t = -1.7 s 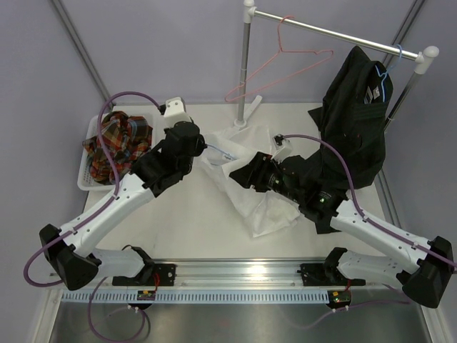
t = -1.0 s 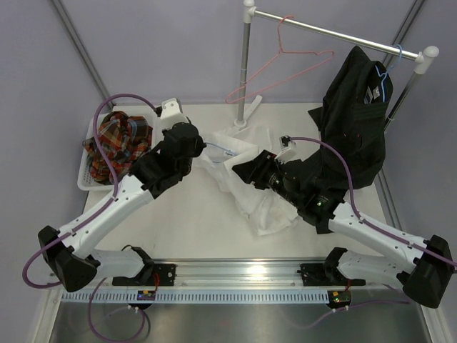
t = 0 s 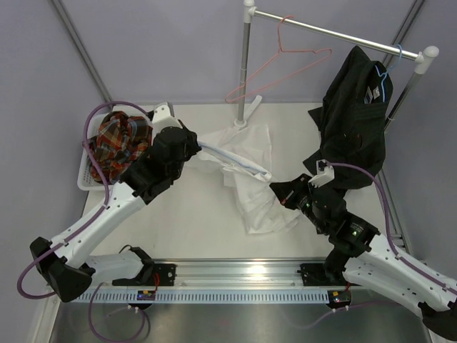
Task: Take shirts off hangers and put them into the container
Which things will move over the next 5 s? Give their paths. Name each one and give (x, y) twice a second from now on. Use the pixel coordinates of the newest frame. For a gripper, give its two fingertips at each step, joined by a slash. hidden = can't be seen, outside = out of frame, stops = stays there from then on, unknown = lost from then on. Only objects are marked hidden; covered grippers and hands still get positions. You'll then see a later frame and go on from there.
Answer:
blue wire hanger: (213, 154) (216, 158) (220, 162) (221, 165) (221, 166) (222, 167) (229, 167) (270, 159) (312, 151) (334, 121) (342, 94)
robot's left gripper: (192, 133)/(193, 133) (192, 134)/(193, 133) (218, 139)/(219, 139) (207, 136)/(208, 136) (215, 139)/(216, 139) (218, 138)/(219, 138) (204, 136)/(228, 137) (183, 132)/(210, 132) (162, 149)/(190, 148) (155, 151)/(184, 150) (154, 151)/(182, 150)
robot's right gripper: (273, 184)/(273, 184) (269, 189)/(269, 189) (257, 193)/(263, 193) (278, 189)/(297, 183) (256, 182)/(274, 172) (241, 182)/(248, 177) (248, 181)/(248, 181) (274, 195)/(274, 195) (328, 179)/(328, 179) (335, 146)/(335, 146) (341, 109)/(341, 109)

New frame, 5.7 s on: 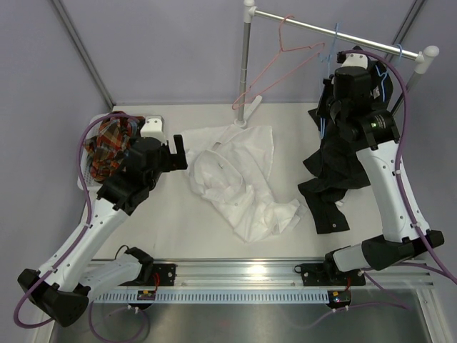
white shirt: (242, 182) (242, 182) (242, 182) (242, 182) (239, 178) (236, 174) (230, 180) (176, 120) (90, 101) (110, 146) (118, 155)
blue wire hanger: (328, 82) (323, 82) (318, 82) (308, 83) (313, 80) (309, 81) (316, 81) (311, 81) (314, 81) (315, 81) (310, 81)
robot's left gripper: (156, 152)/(184, 151) (156, 152)/(184, 151) (169, 156)/(196, 157) (215, 184)/(241, 191) (230, 193)/(254, 198) (230, 190)/(241, 190) (222, 177)/(222, 177) (138, 82)/(138, 82) (45, 45)/(46, 45) (88, 111)/(89, 111) (116, 146)/(117, 146)
robot's right gripper: (325, 102)/(325, 102) (315, 100)/(319, 100) (306, 108)/(334, 112) (310, 152)/(336, 152) (302, 175)/(326, 173) (300, 182)/(323, 180) (300, 183)/(322, 180) (299, 183)/(321, 181) (294, 186)/(316, 183) (292, 188)/(313, 184) (291, 187)/(312, 183)

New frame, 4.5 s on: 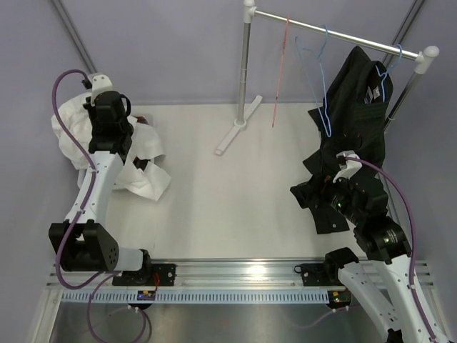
white shirt: (112, 149) (119, 156) (121, 162) (124, 161) (124, 161) (125, 161) (129, 162) (132, 162) (131, 159) (129, 158) (127, 157)
robot's left gripper: (91, 115)/(91, 115) (119, 149)/(119, 149) (130, 167)/(135, 162) (91, 139)/(112, 121) (75, 155)/(93, 136) (91, 154)/(91, 153) (122, 157)/(122, 157) (125, 169)/(129, 164) (111, 151)/(131, 133) (146, 174)/(171, 166) (145, 182)/(166, 175)

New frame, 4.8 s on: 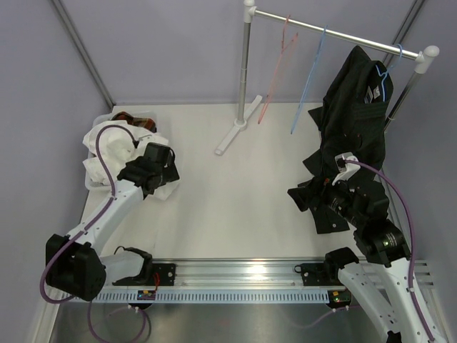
robot's left gripper: (145, 183)/(169, 175) (145, 169)/(148, 168) (114, 143)/(114, 143) (127, 165)/(132, 163) (130, 131)/(159, 127) (162, 169)/(184, 180) (163, 175)/(181, 189) (158, 172)/(172, 185) (158, 167)/(158, 167) (128, 147)/(128, 147) (128, 163)/(134, 162)

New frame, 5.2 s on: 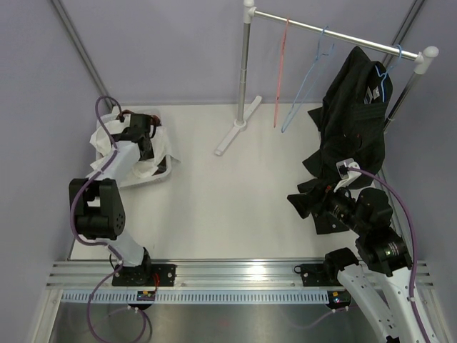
white shirt: (129, 149) (128, 149) (127, 149) (127, 149) (127, 149) (127, 149) (127, 149) (124, 148) (120, 146) (122, 146) (125, 146)
robot's left gripper: (119, 161)/(141, 157) (128, 144)/(154, 140) (167, 145)/(184, 158) (172, 144)/(182, 163) (172, 145)/(179, 162) (173, 147)/(176, 156) (174, 152)/(174, 152) (171, 126)/(171, 126) (125, 125)/(125, 125) (135, 160)/(135, 160) (142, 168)/(142, 168)

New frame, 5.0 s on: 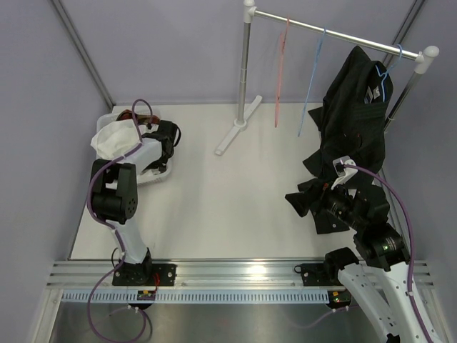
robot's left gripper: (142, 168)/(142, 168) (128, 151)/(142, 149) (137, 137)/(151, 134) (177, 134)/(198, 143) (173, 145)/(186, 163) (175, 149)/(182, 166) (174, 150)/(180, 167) (172, 151)/(177, 167) (171, 154)/(174, 162) (171, 157)/(171, 159) (172, 152)/(172, 152)

